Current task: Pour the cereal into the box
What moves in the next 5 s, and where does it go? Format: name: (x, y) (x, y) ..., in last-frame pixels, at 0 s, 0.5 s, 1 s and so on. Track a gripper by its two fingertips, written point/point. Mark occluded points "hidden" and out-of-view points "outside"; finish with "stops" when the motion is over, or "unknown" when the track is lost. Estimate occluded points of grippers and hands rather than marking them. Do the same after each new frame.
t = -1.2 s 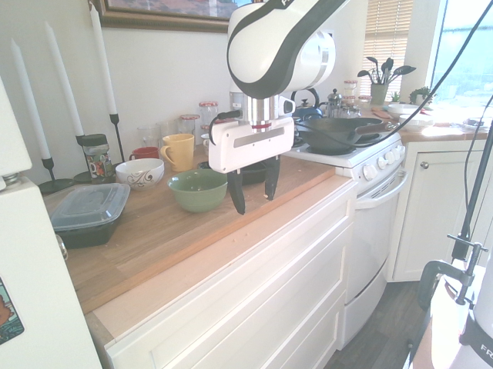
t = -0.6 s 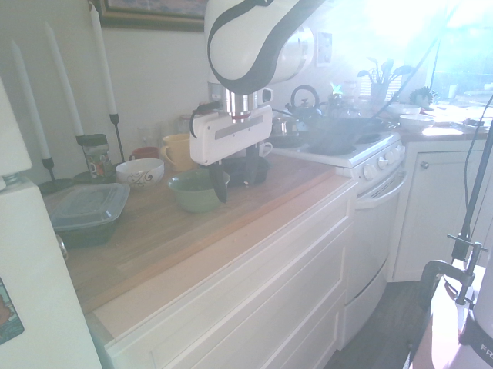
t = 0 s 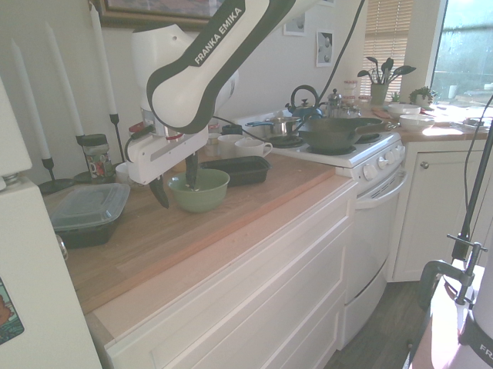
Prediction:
green bowl: (198, 190) (198, 190) (196, 190) (192, 189) (186, 181) (188, 165) (199, 142) (207, 135) (216, 138) (223, 143) (220, 145)
robot gripper: (166, 208)/(191, 189) (157, 216)/(180, 194) (162, 216)/(180, 196) (167, 212)/(177, 195) (160, 197)/(169, 187) (161, 174)/(169, 169) (172, 145)/(180, 144) (183, 131)/(191, 132) (194, 131)/(201, 133) (202, 134)/(208, 137) (201, 133)/(207, 137)

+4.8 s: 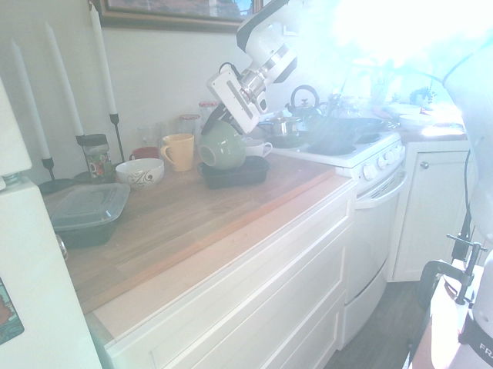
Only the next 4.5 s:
green bowl: (222, 145) (218, 145) (217, 142) (216, 139) (206, 128) (189, 147) (179, 166) (180, 178) (183, 189) (184, 190)
robot gripper: (202, 135)/(208, 138) (200, 131)/(205, 135) (200, 127)/(205, 132) (200, 123)/(204, 128) (186, 119)/(192, 123) (165, 152)/(172, 150) (158, 185)/(165, 178) (161, 198)/(168, 190) (164, 209)/(171, 200) (165, 211)/(172, 200)

